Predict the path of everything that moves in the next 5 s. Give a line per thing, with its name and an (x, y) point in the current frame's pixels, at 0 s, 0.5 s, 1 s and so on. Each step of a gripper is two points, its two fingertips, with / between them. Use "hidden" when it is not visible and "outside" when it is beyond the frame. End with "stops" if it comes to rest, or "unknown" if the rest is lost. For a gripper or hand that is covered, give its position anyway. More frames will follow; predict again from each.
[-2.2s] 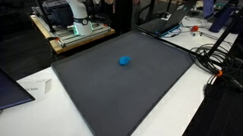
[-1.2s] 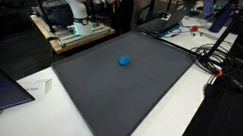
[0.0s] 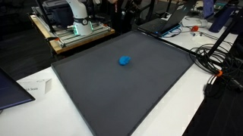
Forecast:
gripper: (124, 19)/(132, 24) (132, 24)/(138, 29) (135, 27)/(140, 33) (136, 29)/(141, 34) (140, 35)/(145, 39) (144, 42)/(148, 45) (143, 49)/(148, 49) (139, 53)/(146, 53) (133, 58)/(143, 56) (129, 64)/(141, 60) (124, 67)/(136, 61)

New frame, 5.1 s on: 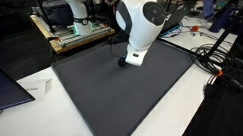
gripper: (122, 66)/(134, 61) (116, 65)/(128, 59) (112, 62)/(123, 56) (108, 58)/(119, 51) (110, 51)/(121, 44) (112, 46)/(123, 41) (109, 49)/(120, 44) (107, 50)/(118, 47) (107, 51)/(118, 48) (102, 50)/(114, 49) (102, 50)/(114, 49)

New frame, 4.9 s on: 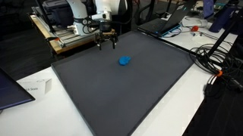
gripper: (102, 50)/(114, 49) (101, 51)/(113, 49) (99, 51)/(112, 49) (98, 51)/(112, 49) (96, 52)/(109, 50) (103, 52)/(118, 50) (116, 45)/(131, 44) (124, 42)/(136, 42) (124, 50)/(136, 50) (122, 57)/(134, 56) (123, 60)/(131, 59)

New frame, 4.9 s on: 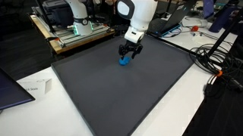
blue play dough lump: (124, 60) (124, 60) (124, 60) (127, 60) (131, 59) (134, 59) stops
small blue play dough piece: (128, 59) (127, 59) (127, 59) (130, 44) (134, 29) (138, 16) (142, 12) (145, 10) (143, 22) (144, 30) (144, 39)
gripper: (122, 59)/(132, 58) (124, 60)/(128, 59) (126, 59)/(126, 58) (129, 51)/(130, 51) (133, 35)/(134, 35) (135, 18)/(136, 18) (135, 15)/(142, 14) (132, 15)/(145, 13) (130, 27)/(142, 25) (132, 36)/(143, 33) (133, 43)/(143, 41)

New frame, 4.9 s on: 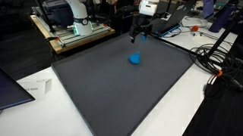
small blue play dough piece: (144, 39) (147, 42) (148, 42) (149, 44) (149, 47) (151, 49) (154, 48) (156, 48) (154, 52) (150, 53) (147, 51)
gripper: (133, 43)/(143, 40) (137, 43)/(146, 44) (138, 41)/(147, 44) (141, 40)/(149, 45) (141, 42)/(149, 48) (143, 44)/(150, 51) (144, 46)/(153, 50) (144, 48)/(156, 50) (141, 53)/(153, 54) (136, 57)/(149, 55) (133, 58)/(145, 53)

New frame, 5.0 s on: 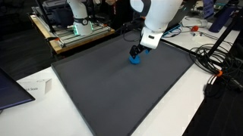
small blue play dough piece: (147, 51) (141, 46) (131, 42) (128, 38) (129, 37) (131, 38) (132, 42) (133, 44) (133, 45) (133, 45) (131, 47)
gripper: (133, 58)/(145, 53) (128, 55)/(140, 48) (121, 54)/(131, 44) (118, 51)/(127, 41) (121, 47)/(130, 39) (124, 45)/(133, 38) (124, 48)/(133, 44) (124, 50)/(133, 47) (124, 50)/(134, 47) (124, 51)/(133, 47) (123, 53)/(132, 49)

